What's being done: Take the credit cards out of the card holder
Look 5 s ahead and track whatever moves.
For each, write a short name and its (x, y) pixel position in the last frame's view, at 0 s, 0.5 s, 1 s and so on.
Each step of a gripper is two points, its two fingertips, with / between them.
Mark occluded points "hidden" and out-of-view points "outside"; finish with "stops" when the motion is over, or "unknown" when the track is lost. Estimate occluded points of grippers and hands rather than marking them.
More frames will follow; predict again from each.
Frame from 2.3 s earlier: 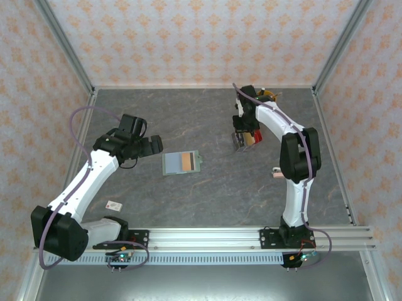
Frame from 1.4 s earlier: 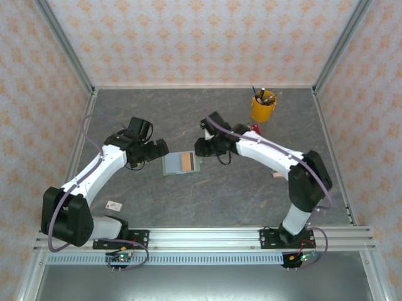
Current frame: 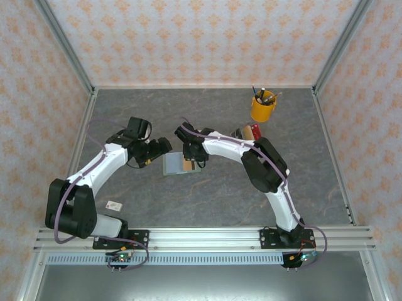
left gripper: (152, 162)/(170, 150) (173, 163)/(180, 157) (176, 162)/(181, 158) (180, 162)/(182, 159) (182, 161)/(183, 159) (183, 161)/(183, 159) (181, 160)/(181, 159) (181, 160)/(181, 158) (181, 160)/(181, 159) stops

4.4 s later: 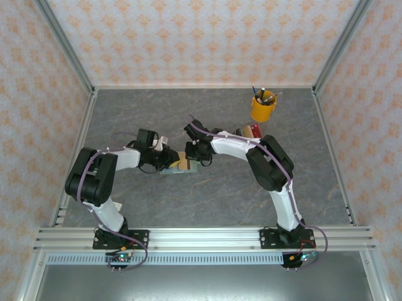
orange credit card with black stripe: (184, 161) (183, 160) (180, 160) (173, 154) (170, 142) (180, 135) (189, 133) (213, 135) (237, 136) (249, 137) (249, 136)
left gripper: (180, 162)/(180, 161) (179, 162)/(179, 161) (176, 161)/(176, 160) (169, 156)/(169, 155) (166, 145)/(166, 144) (175, 139)/(175, 137) (175, 138)/(175, 136) (164, 143)/(169, 139) (153, 148)/(162, 141) (147, 151)/(159, 143) (146, 155)/(160, 147)
right gripper: (192, 159)/(198, 160) (191, 159)/(198, 160) (191, 159)/(198, 161) (188, 154)/(197, 158) (183, 143)/(194, 150) (183, 133)/(189, 139) (191, 133)/(191, 135) (214, 135)/(215, 136) (237, 136)/(238, 137) (247, 136)/(252, 136) (237, 137)/(247, 139)

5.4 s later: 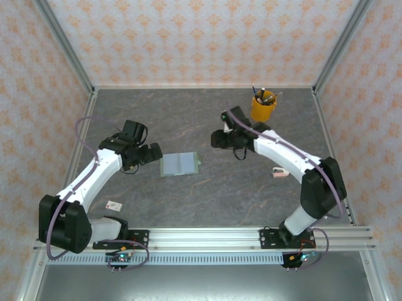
green card holder with clear sleeves: (180, 164) (180, 164) (180, 164) (180, 164) (180, 164) (180, 164) (180, 163) (180, 163) (180, 163) (187, 161) (190, 161)
left gripper: (143, 164)/(160, 155) (140, 172)/(157, 162) (138, 174)/(155, 164) (146, 172)/(159, 163) (156, 169)/(165, 162) (162, 168)/(168, 163) (166, 168)/(171, 164) (169, 169)/(173, 165) (172, 168)/(177, 163) (178, 165)/(182, 160) (175, 162)/(181, 157)
right gripper: (214, 145)/(227, 149) (180, 161)/(193, 163) (172, 166)/(184, 168) (174, 166)/(185, 168) (178, 166)/(188, 167) (180, 165)/(189, 166) (181, 165)/(190, 166) (183, 164)/(191, 165) (184, 164)/(192, 165) (187, 159)/(194, 161) (186, 159)/(194, 162)

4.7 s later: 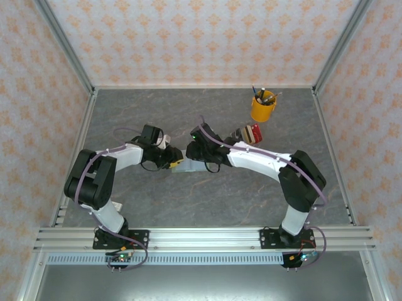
left gripper: (180, 163)/(185, 159) (172, 162)/(178, 156) (173, 164)/(179, 158) (174, 165)/(180, 160) (174, 164)/(180, 160) (176, 164)/(178, 162) (182, 161)/(183, 160) (188, 159)/(189, 157) (182, 161)/(185, 157) (168, 165)/(175, 158) (161, 167)/(170, 158)
right gripper: (188, 156)/(195, 159) (184, 161)/(193, 164) (185, 163)/(194, 165) (186, 165)/(195, 166) (186, 165)/(195, 165) (188, 164)/(196, 165) (191, 162)/(199, 164) (194, 160)/(202, 163) (190, 161)/(198, 163) (180, 164)/(191, 165) (176, 168)/(189, 167)

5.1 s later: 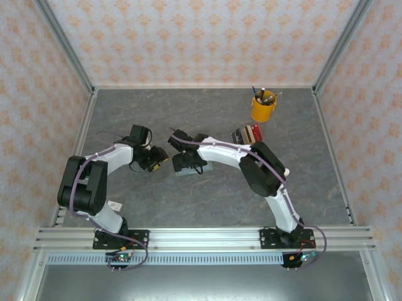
left gripper: (160, 167)/(170, 158) (161, 166)/(170, 158) (167, 164)/(173, 159) (174, 163)/(176, 159) (177, 162)/(178, 160) (178, 162)/(178, 160) (177, 162)/(177, 161) (177, 162)/(177, 161) (177, 162)/(177, 161) (177, 160)/(180, 157) (178, 159)/(184, 153)
right gripper: (176, 169)/(188, 167) (175, 169)/(188, 167) (179, 167)/(189, 166) (182, 164)/(191, 165) (189, 162)/(196, 163) (196, 159)/(203, 160) (184, 161)/(194, 162) (179, 168)/(189, 167) (185, 166)/(193, 165) (188, 163)/(194, 164) (190, 161)/(195, 162)

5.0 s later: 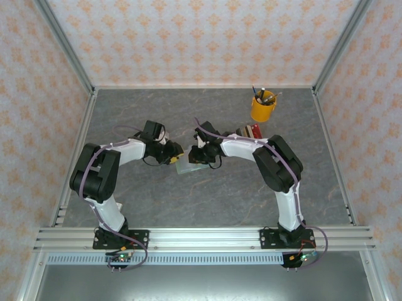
left gripper: (178, 159)/(184, 153) (178, 159)/(185, 153) (182, 158)/(187, 154) (188, 158)/(193, 154) (195, 159)/(200, 154) (183, 154)/(190, 146) (167, 159)/(178, 149) (167, 160)/(178, 149) (177, 159)/(186, 152) (180, 159)/(188, 153) (182, 159)/(189, 153)
right gripper: (190, 161)/(195, 162) (190, 161)/(195, 162) (188, 161)/(194, 162) (194, 159)/(199, 162) (199, 158)/(205, 161) (195, 160)/(202, 163) (185, 166)/(193, 167) (187, 165)/(194, 165) (190, 163)/(195, 164) stops

